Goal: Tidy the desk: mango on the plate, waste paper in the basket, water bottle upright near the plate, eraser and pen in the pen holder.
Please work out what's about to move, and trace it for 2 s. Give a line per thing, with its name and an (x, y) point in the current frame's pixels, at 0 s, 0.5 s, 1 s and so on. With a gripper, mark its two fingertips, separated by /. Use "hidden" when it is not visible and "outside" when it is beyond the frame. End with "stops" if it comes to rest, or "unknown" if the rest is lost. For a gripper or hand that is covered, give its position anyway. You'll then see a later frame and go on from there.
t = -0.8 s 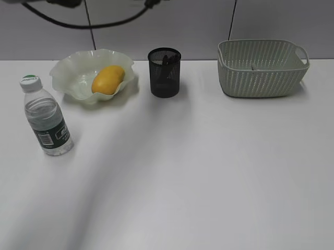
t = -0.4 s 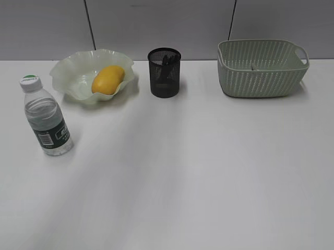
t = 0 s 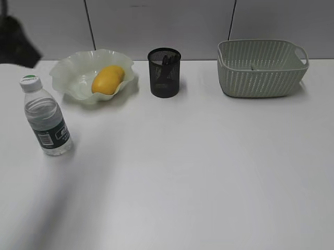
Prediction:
robot's left gripper: (14, 50)/(31, 59) outside stops

